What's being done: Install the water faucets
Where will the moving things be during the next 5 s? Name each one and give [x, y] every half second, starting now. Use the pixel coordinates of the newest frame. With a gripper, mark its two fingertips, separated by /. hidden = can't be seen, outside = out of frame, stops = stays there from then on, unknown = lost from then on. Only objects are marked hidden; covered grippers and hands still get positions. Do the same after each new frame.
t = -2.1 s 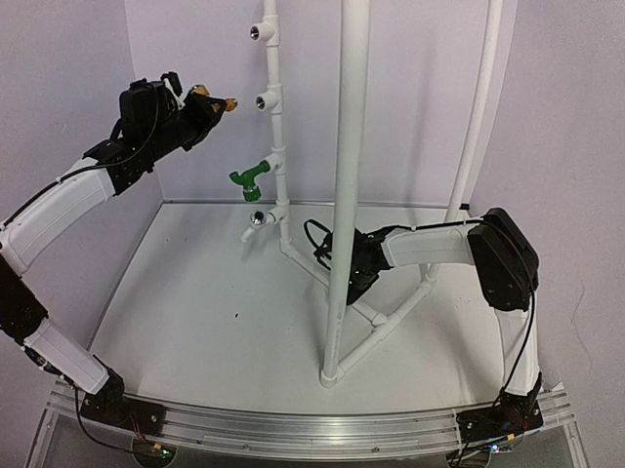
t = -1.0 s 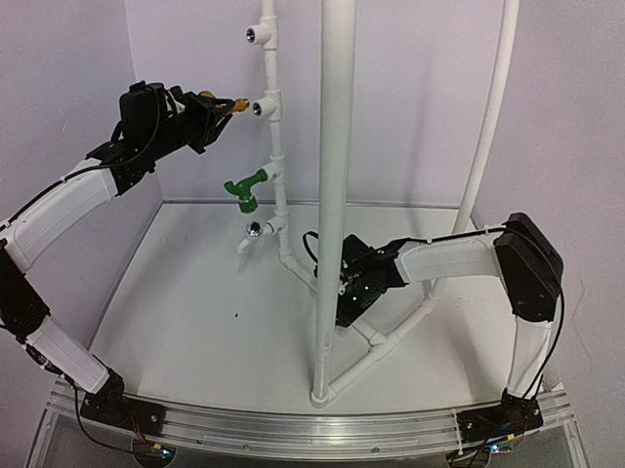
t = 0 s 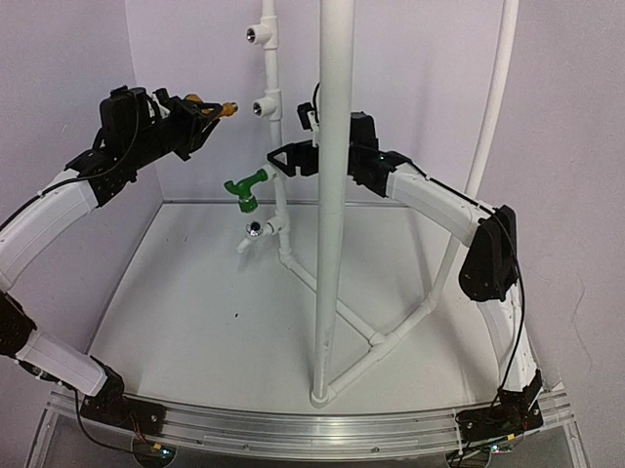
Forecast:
orange faucet: [208, 108] [217, 108] [230, 110] [228, 117] [238, 116] [242, 114] [245, 116] [248, 116] [248, 115] [247, 111] [247, 109]
white pipe frame: [346, 193] [351, 194] [352, 197] [355, 198] [355, 198] [355, 198] [357, 198] stops
left gripper: [223, 106]/[220, 119] [232, 107]/[229, 120] [244, 109]/[242, 122] [243, 117]/[240, 130] [251, 113]/[249, 127] [254, 111]/[252, 124] [255, 110]/[255, 123] [257, 109]/[260, 123] [258, 108]/[258, 122] stops
right gripper: [268, 156]/[282, 146] [267, 149]/[279, 142] [267, 145]/[278, 141] [269, 146]/[279, 141] [269, 146]/[279, 141] [269, 146]/[280, 141] [271, 146]/[282, 141] stops

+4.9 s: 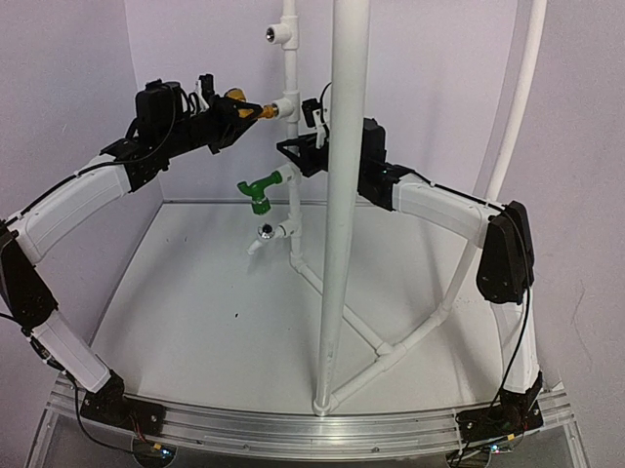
left gripper: [263, 108]/[259, 118] [261, 114]/[258, 114] [258, 130]/[247, 108] [261, 163]/[234, 116] [235, 129]/[220, 117] [213, 108]/[204, 150] [197, 74]/[180, 103] [244, 122]/[215, 108] [260, 120]/[237, 101] [263, 119]/[247, 105] [264, 120]/[256, 113]

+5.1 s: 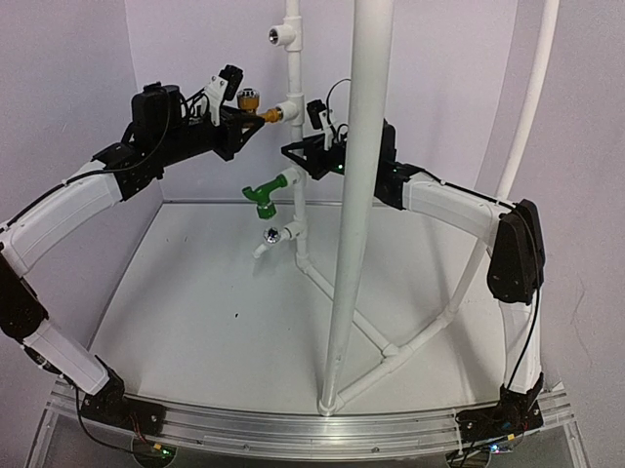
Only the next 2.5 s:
left gripper: [265, 120]/[257, 114] [266, 117]/[256, 110] [265, 134]/[247, 109] [256, 158]/[228, 118] [218, 159]/[207, 146] [182, 161]/[178, 164]
right gripper: [281, 149]/[292, 144] [281, 147]/[292, 142] [283, 147]/[294, 142] [286, 147]/[297, 142] [280, 159]/[306, 145] [300, 158]/[329, 142]

